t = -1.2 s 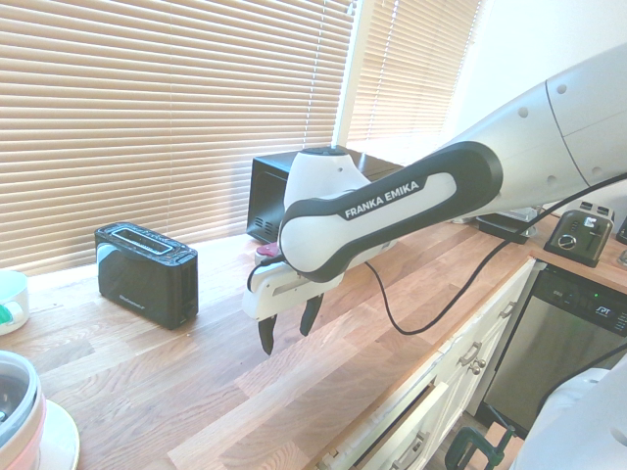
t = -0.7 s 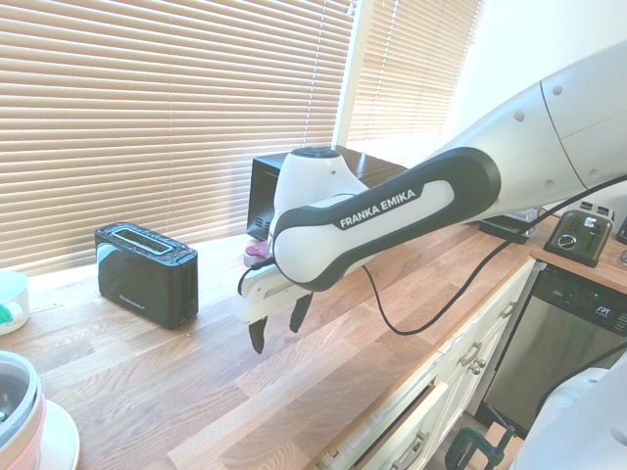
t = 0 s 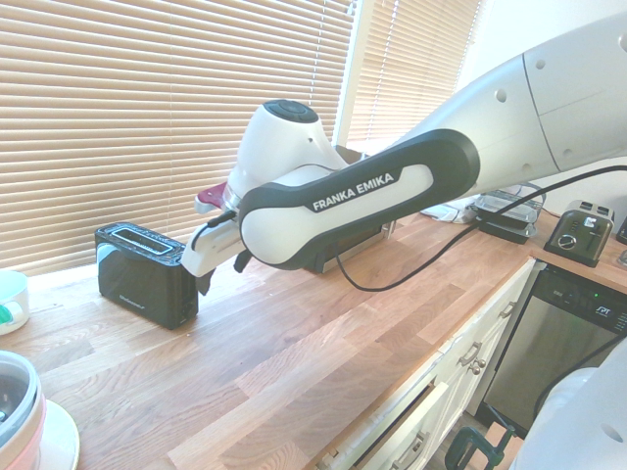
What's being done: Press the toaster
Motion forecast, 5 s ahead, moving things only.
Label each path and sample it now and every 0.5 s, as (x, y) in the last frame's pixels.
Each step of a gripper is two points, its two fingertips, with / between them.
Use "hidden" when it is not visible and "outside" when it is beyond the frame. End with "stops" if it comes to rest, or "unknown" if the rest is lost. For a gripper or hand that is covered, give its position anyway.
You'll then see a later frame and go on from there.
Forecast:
robot gripper: (204, 295)/(239, 272) (176, 279)/(214, 256) (170, 267)/(209, 247) (176, 258)/(215, 241) (181, 251)/(213, 238) (187, 246)/(206, 239) (192, 242)/(198, 240) (192, 249)/(196, 248) (191, 259)/(195, 257) (193, 269)/(197, 267) (192, 282)/(196, 280)

